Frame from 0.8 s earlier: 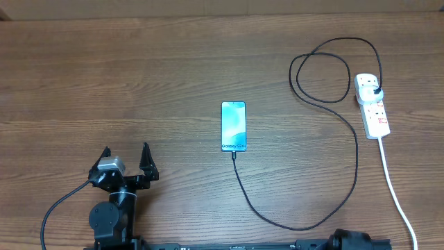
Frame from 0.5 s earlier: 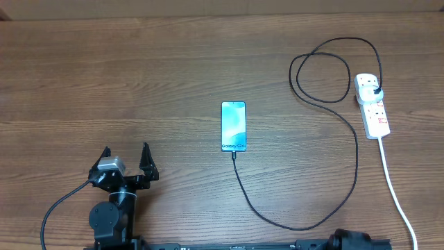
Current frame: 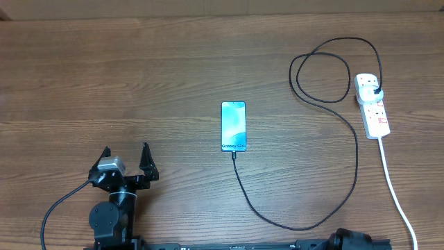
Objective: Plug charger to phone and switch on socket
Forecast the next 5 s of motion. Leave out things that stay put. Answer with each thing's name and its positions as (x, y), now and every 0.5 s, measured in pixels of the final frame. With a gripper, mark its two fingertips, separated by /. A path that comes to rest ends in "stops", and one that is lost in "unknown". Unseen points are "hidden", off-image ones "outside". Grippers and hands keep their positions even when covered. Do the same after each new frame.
robot's right gripper: outside outside (348, 163)/(388, 148) (320, 139)/(351, 132) (320, 139)/(350, 139) (322, 138)/(351, 139) stops

